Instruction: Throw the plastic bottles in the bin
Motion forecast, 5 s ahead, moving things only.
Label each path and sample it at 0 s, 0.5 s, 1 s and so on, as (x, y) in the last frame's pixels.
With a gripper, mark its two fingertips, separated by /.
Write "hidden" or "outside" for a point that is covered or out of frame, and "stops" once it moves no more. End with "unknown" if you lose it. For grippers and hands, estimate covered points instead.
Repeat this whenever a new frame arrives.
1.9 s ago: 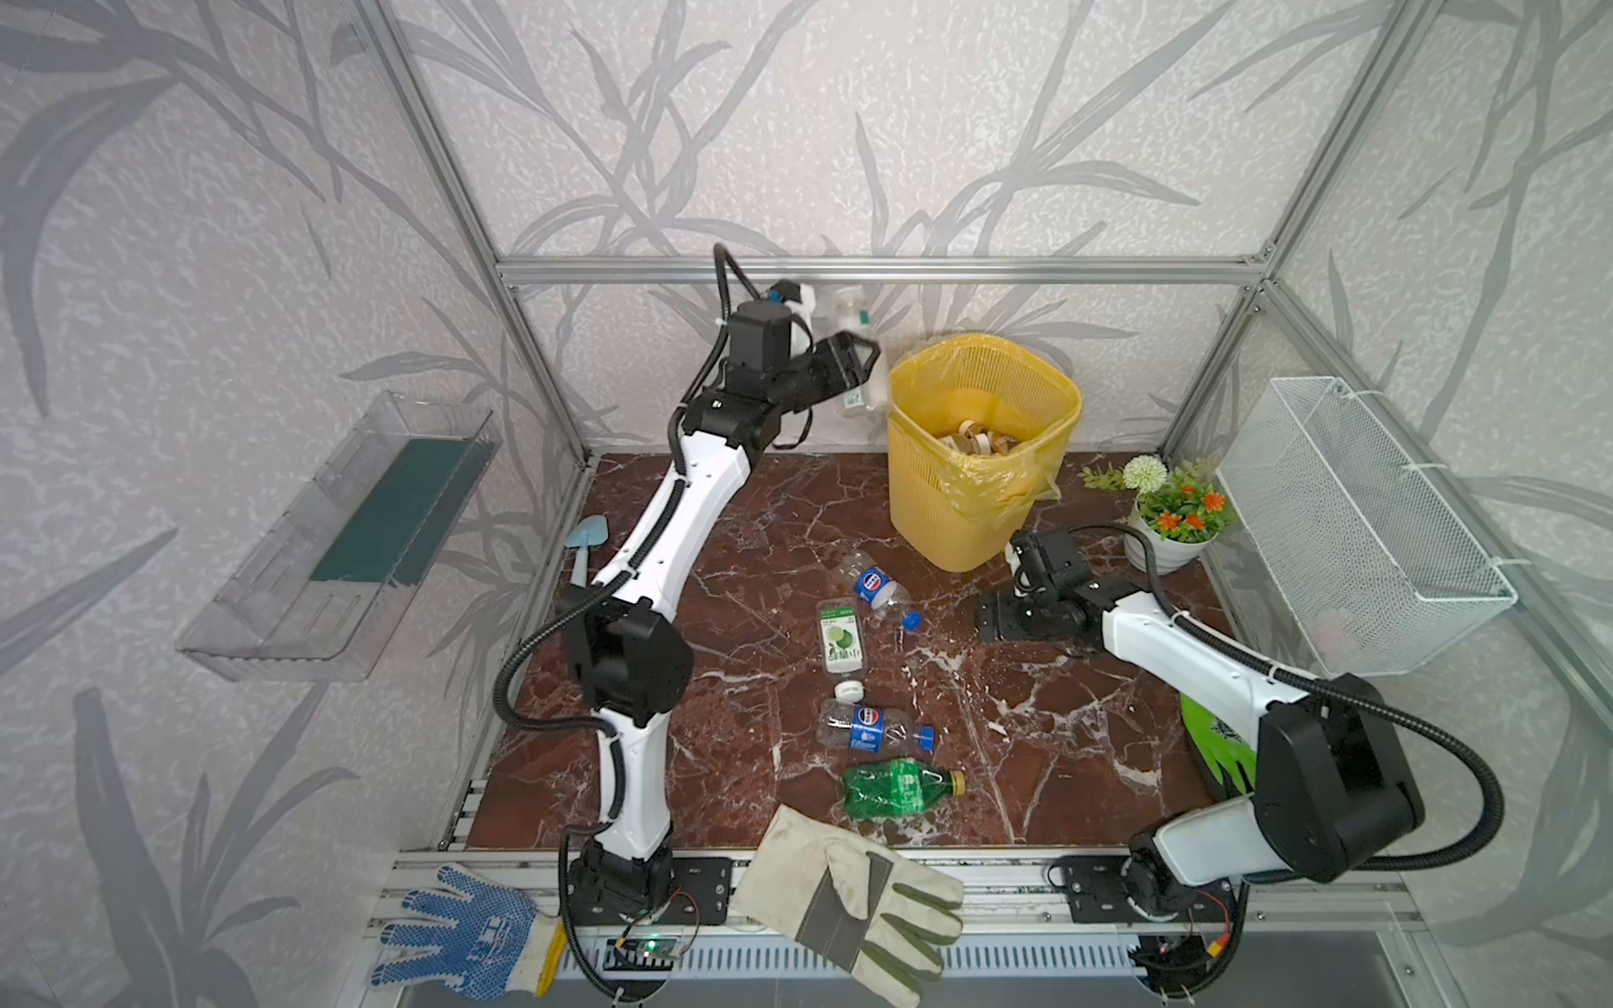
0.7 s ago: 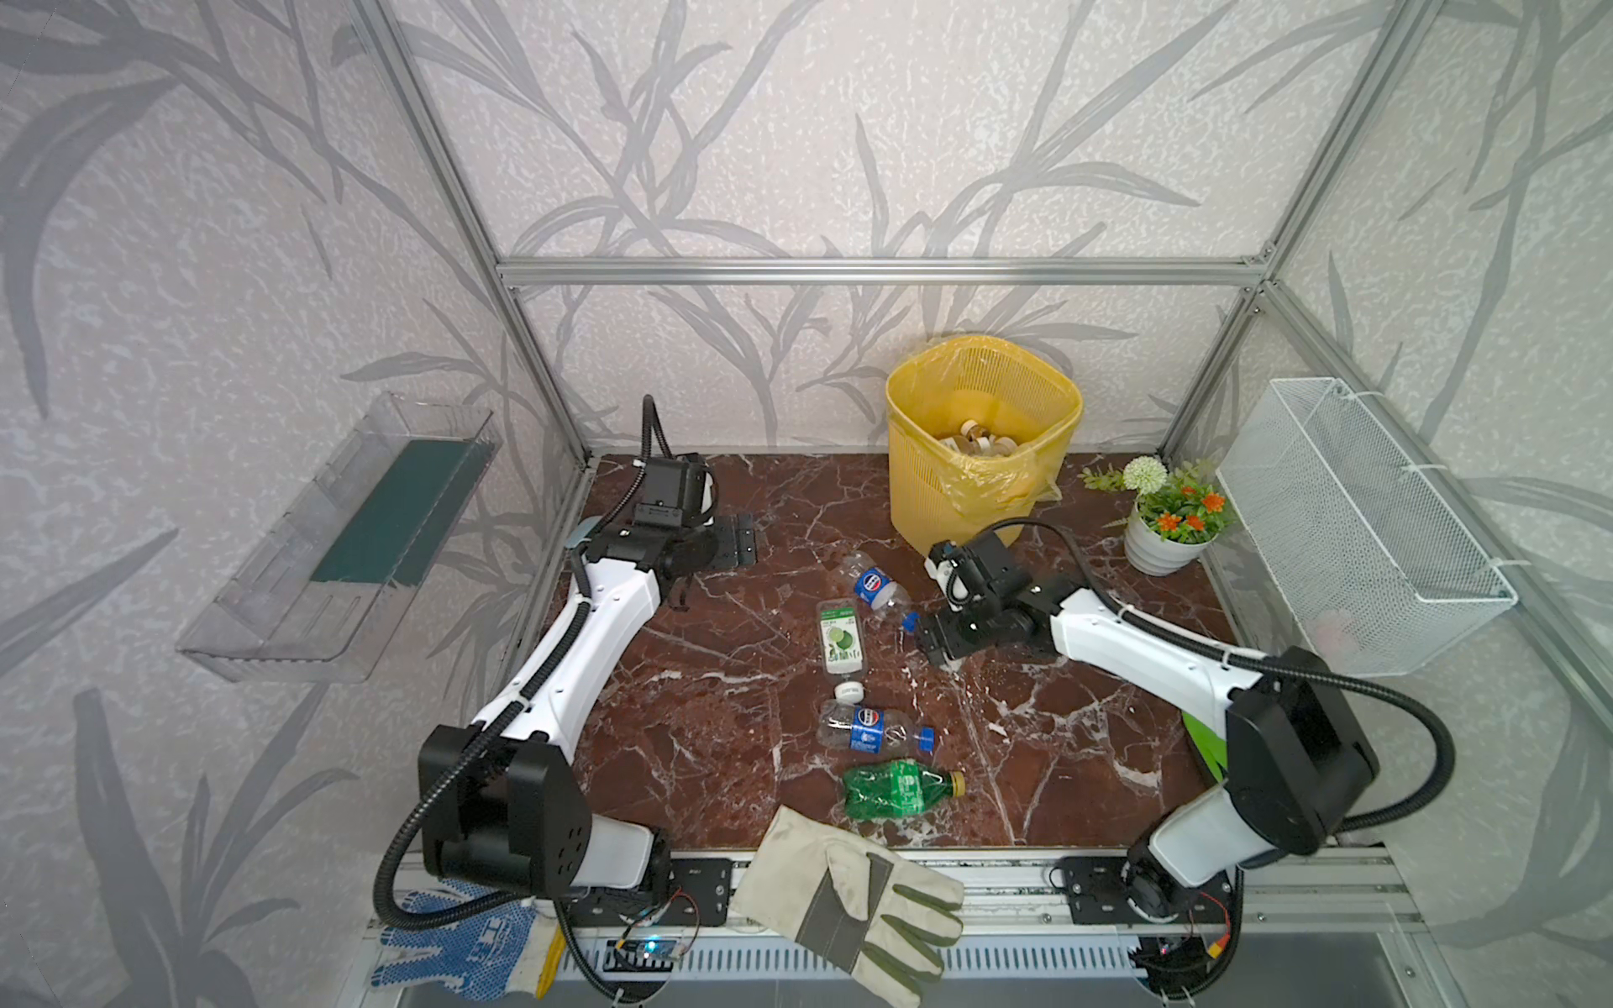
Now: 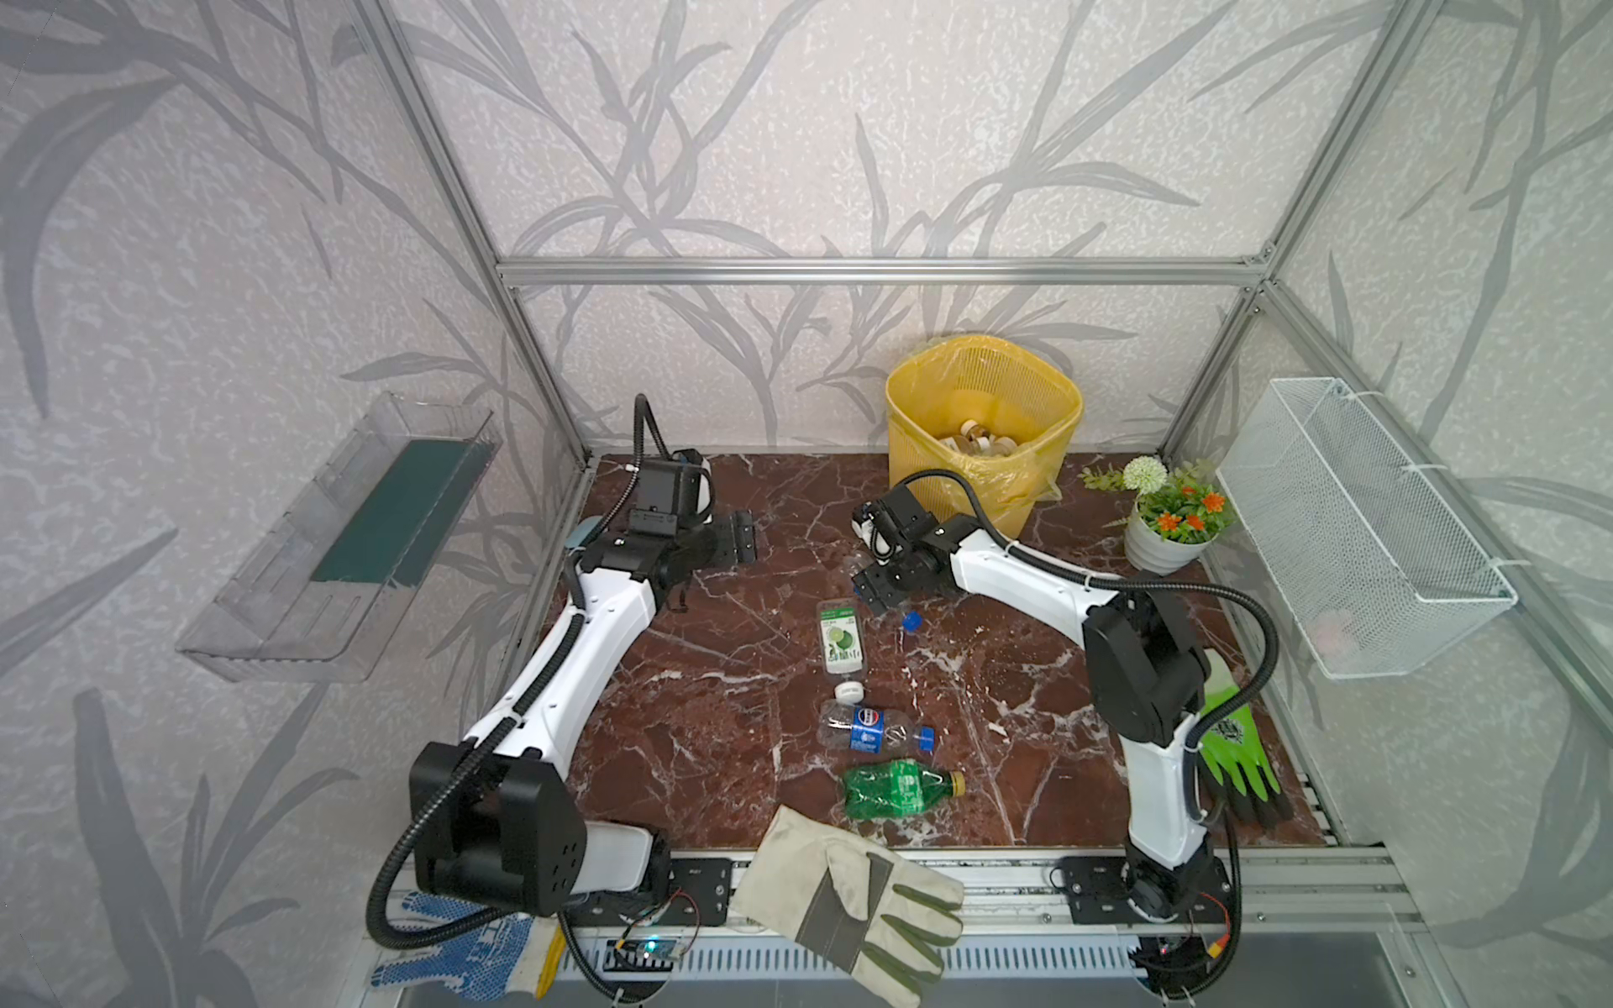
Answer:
clear bottle with blue label: (877, 590) (877, 590) (877, 590) (913, 592) (1049, 641) (1092, 583) (971, 432) (937, 420) stops
robot's left gripper: (692, 537)/(752, 530) (692, 536)/(751, 528) (692, 535)/(750, 528) (694, 536)/(752, 527) (699, 537)/(755, 529) (704, 543)/(759, 534) (712, 547)/(771, 538) (786, 593)/(845, 589) (808, 642)/(867, 639) (816, 645)/(868, 642) (822, 628)/(860, 629)
robot's right gripper: (863, 595)/(905, 568) (865, 600)/(897, 574) (865, 601)/(887, 582) (894, 597)/(919, 581) (1027, 649)/(1062, 652) (1076, 625)/(1105, 644) (1059, 414)/(1097, 448) (1075, 537)/(1113, 577) (1074, 550)/(1115, 588) (1069, 569)/(1110, 607) (1064, 582)/(1106, 620)

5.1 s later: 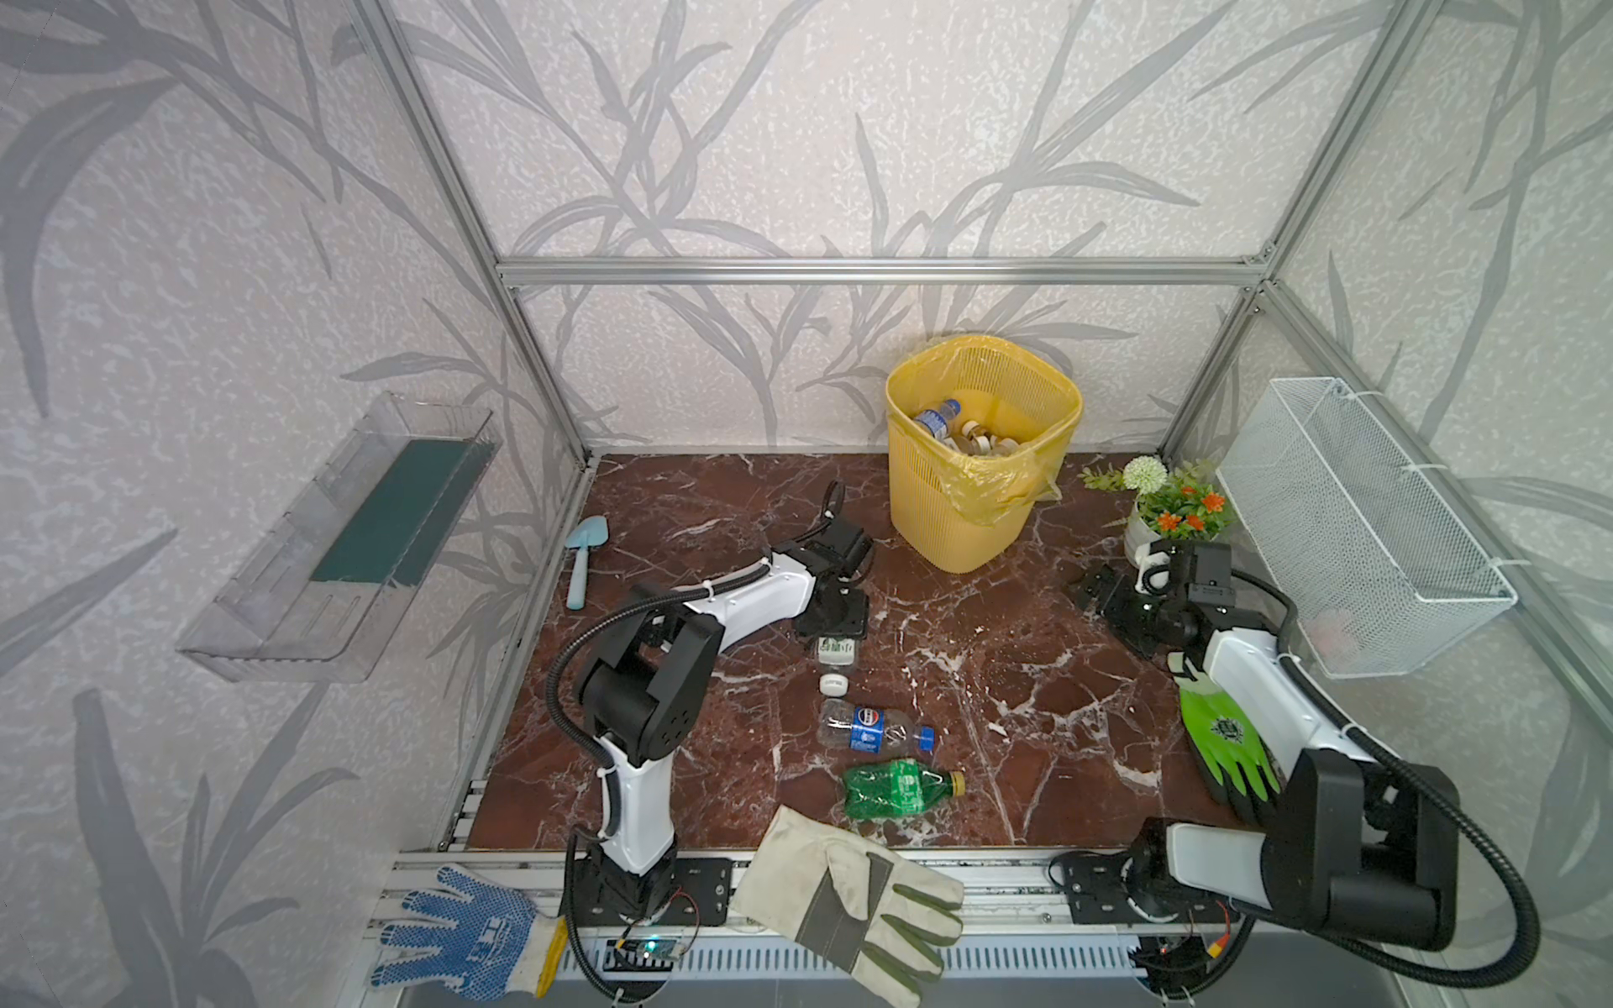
white-capped bottle with green label: (837, 640) (837, 638) (776, 605) (836, 362) (952, 430) (969, 436) stops
clear bottle with blue label: (875, 728) (875, 728) (875, 728) (875, 728) (875, 728) (875, 728) (875, 728) (875, 728) (875, 721) (887, 678) (1041, 638)
robot's left gripper: (823, 627)/(860, 629) (822, 623)/(858, 624) (761, 595)/(795, 583) (815, 324)/(858, 304) (792, 418)/(844, 396) (688, 515)/(749, 503) (687, 542)/(744, 532) stops
robot's right gripper: (1063, 586)/(1106, 623) (1056, 595)/(1099, 632) (1047, 598)/(1089, 633) (1031, 595)/(1074, 628) (1028, 596)/(1071, 628) (973, 640)/(1023, 646) (890, 721)/(927, 677) (866, 743)/(887, 691) (861, 737)/(873, 698) (875, 691)/(891, 664) (1022, 626)/(1050, 634)

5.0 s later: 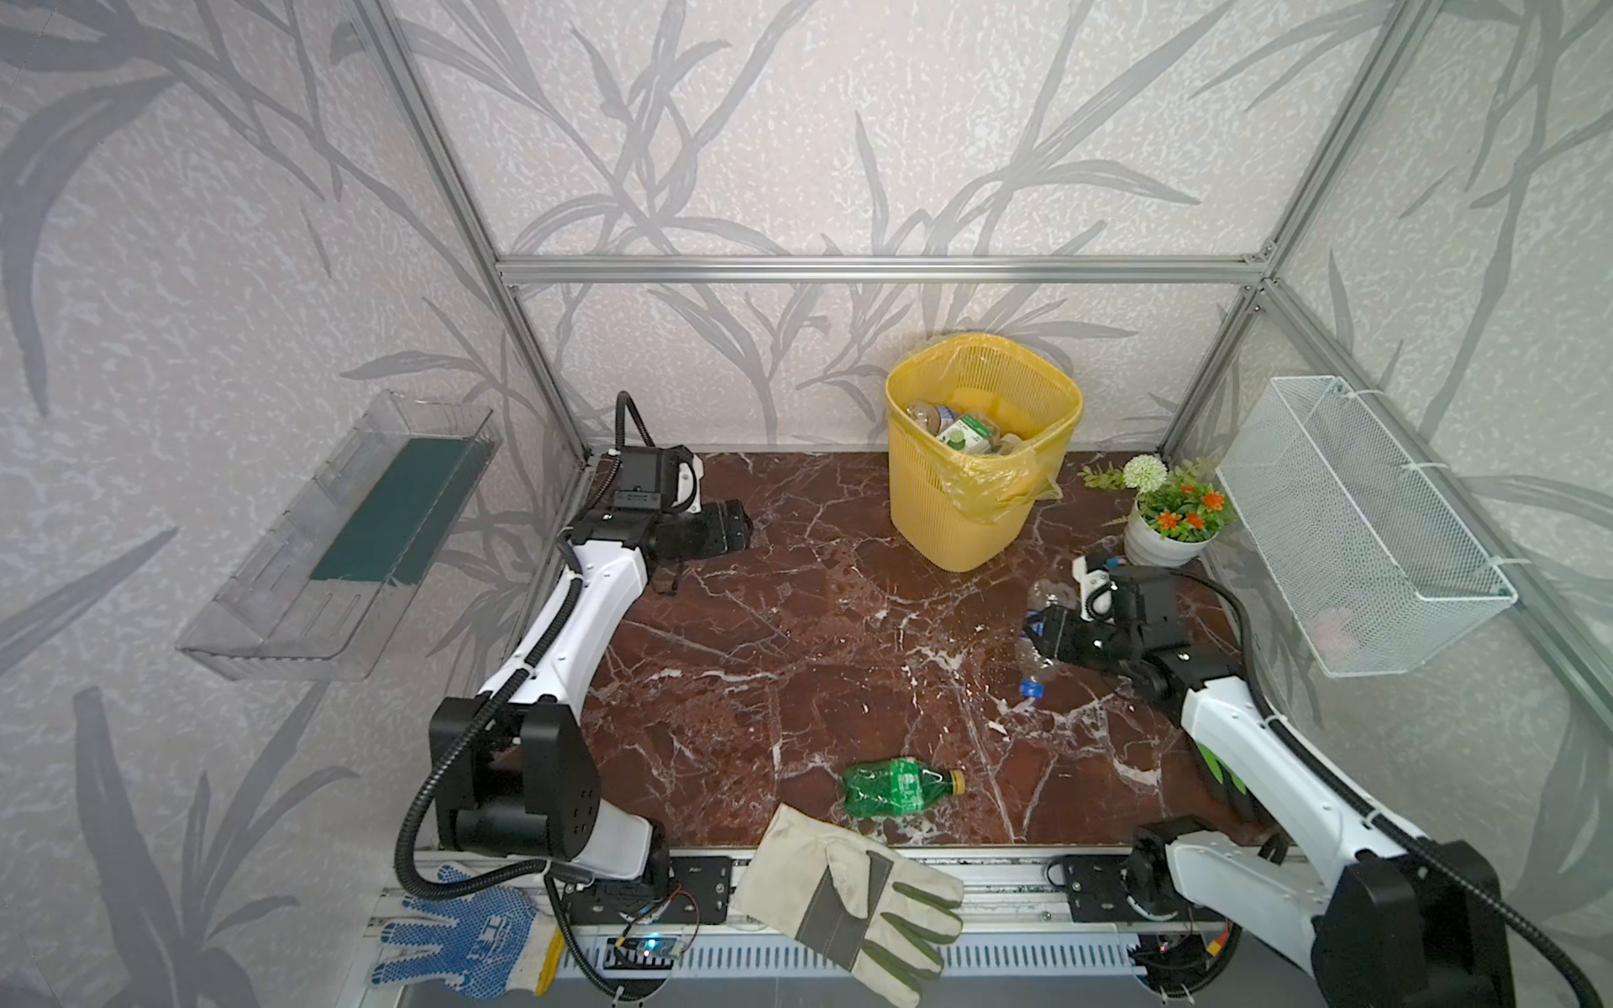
clear bottle with blue label: (1041, 638) (1081, 660) (1053, 377) (976, 395) (960, 398) stops
green bottle with yellow cap: (900, 789) (900, 789) (900, 789) (900, 789) (900, 789) (900, 789) (899, 787) (892, 777) (877, 753) (826, 674) (766, 603)
robot's left gripper: (697, 540)/(750, 527) (700, 541)/(752, 529) (697, 544)/(755, 531) (782, 567)/(838, 581) (864, 661)/(904, 712) (889, 738)/(916, 804) (886, 746)/(909, 812) (879, 747)/(898, 806) (870, 745)/(887, 783) (813, 676)/(845, 694) (751, 608)/(782, 596)
robot's right gripper: (1023, 626)/(1050, 634) (1069, 632)/(1090, 655) (1065, 410)/(1093, 446) (1084, 539)/(1114, 585) (1067, 562)/(1097, 605) (1063, 568)/(1096, 606) (1062, 575)/(1097, 612) stops

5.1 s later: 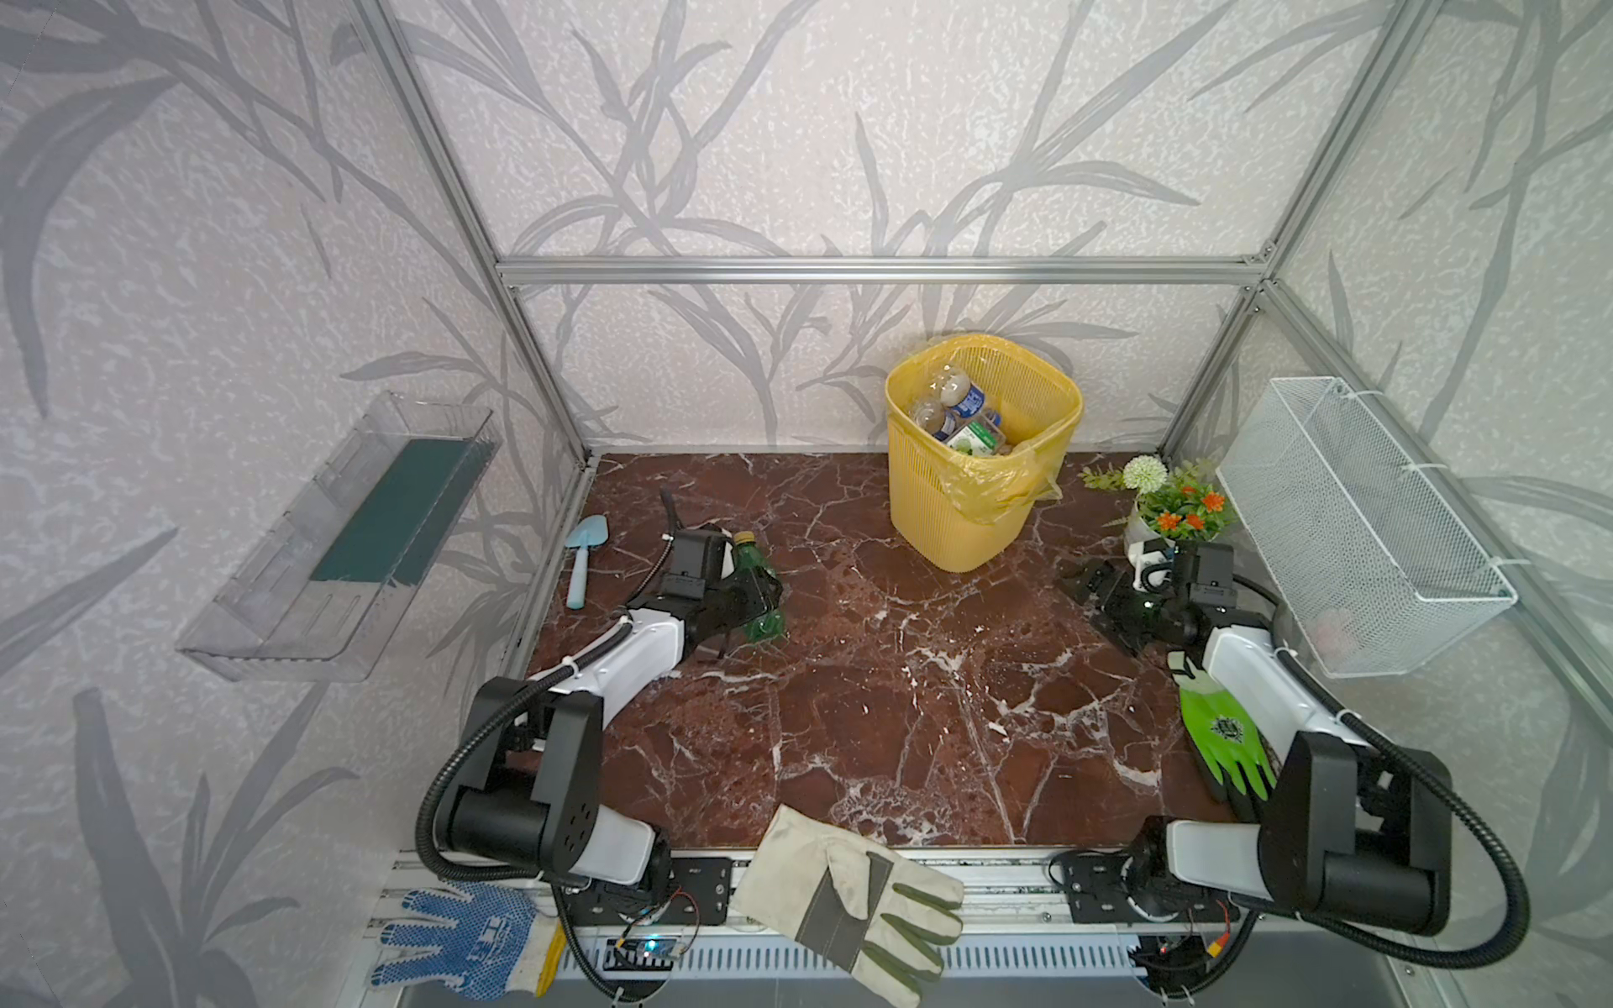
green bottle with yellow cap: (754, 590) (862, 327) (1017, 479) (1109, 602) (1149, 640) (1149, 640) (1149, 635) (1149, 634) (1147, 630) (1136, 615) (1121, 622)
robot's left gripper: (753, 602)/(781, 588) (840, 337)/(883, 323) (774, 430)/(824, 409) (710, 510)/(764, 486) (698, 531)/(755, 512) (698, 547)/(754, 528) (703, 550)/(757, 532) stops
robot's right gripper: (1056, 581)/(1089, 619) (1041, 582)/(1074, 619) (1039, 587)/(1075, 624) (1057, 570)/(1101, 604) (1092, 588)/(1146, 630) (1123, 624)/(1174, 676) (1111, 604)/(1160, 651) (1113, 607)/(1163, 653) (1111, 608)/(1159, 652) (1110, 605)/(1144, 634) (1091, 606)/(1124, 631)

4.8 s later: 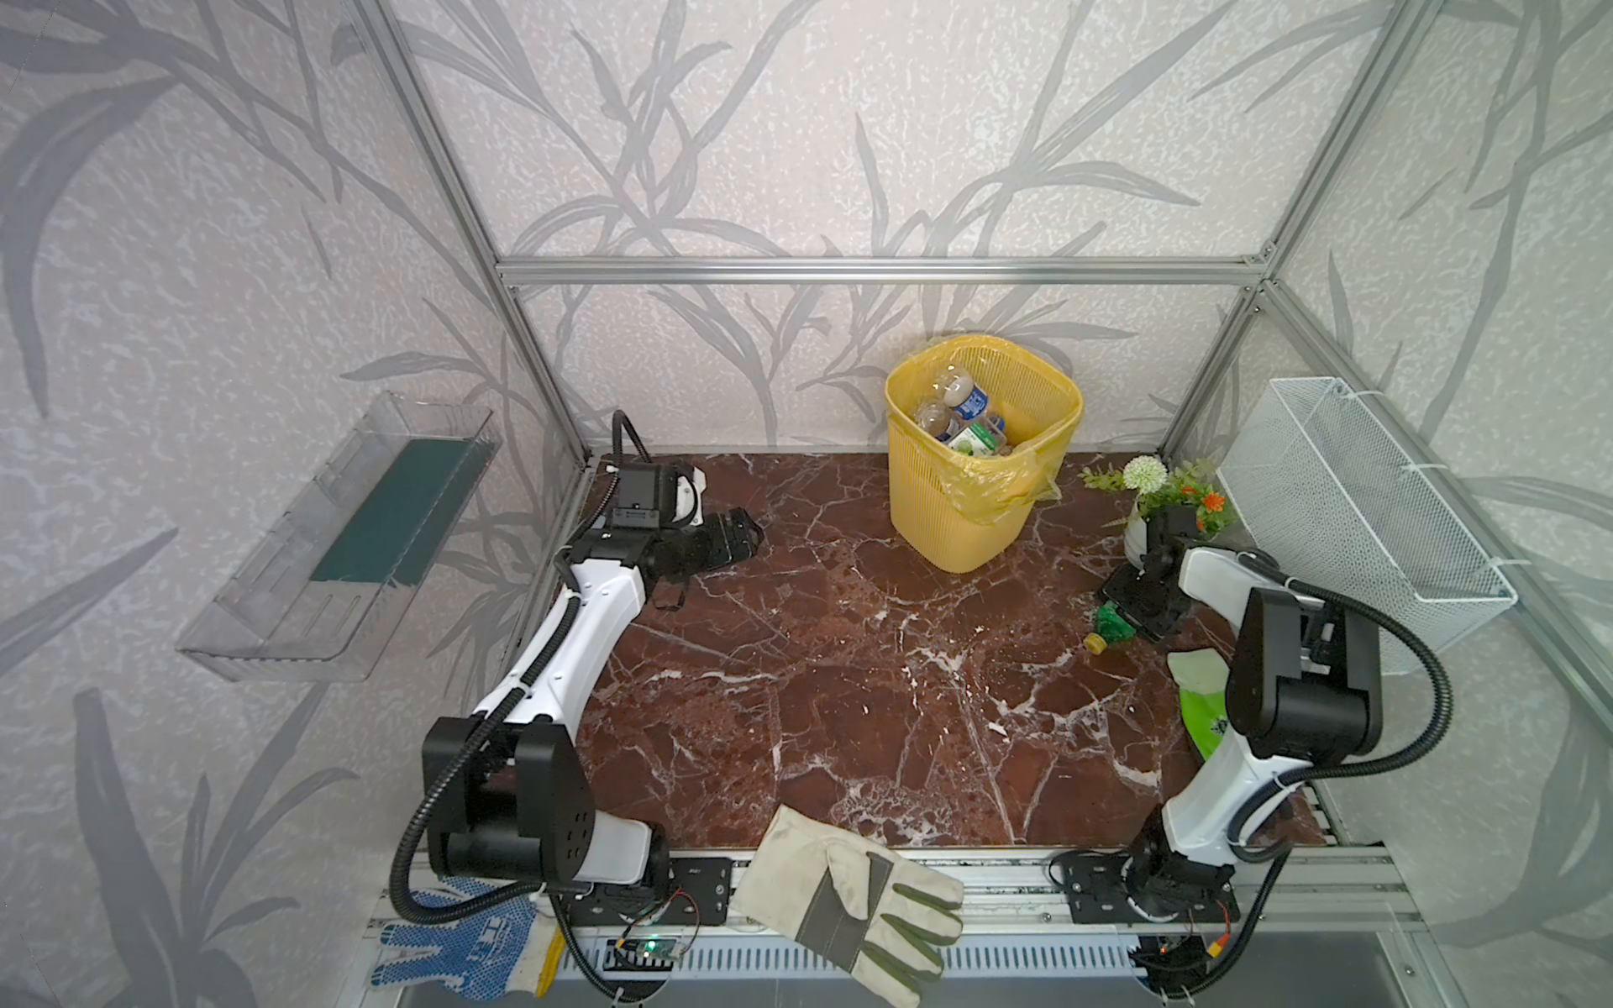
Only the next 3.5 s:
green bottle with yellow cap: (1129, 610) (1104, 648) (1099, 438) (960, 419) stops
robot's left gripper: (710, 553)/(761, 534) (714, 552)/(763, 533) (716, 552)/(765, 533) (711, 554)/(763, 534) (682, 559)/(738, 538) (602, 611)/(663, 580) (599, 608)/(660, 585) (626, 598)/(687, 584)
robot's right gripper: (1099, 603)/(1131, 628) (1077, 637)/(1111, 662) (1070, 421)/(1110, 456) (1050, 509)/(1098, 550) (1075, 561)/(1126, 596) (1083, 600)/(1145, 618) (1060, 592)/(1121, 597) (1032, 590)/(1092, 584)

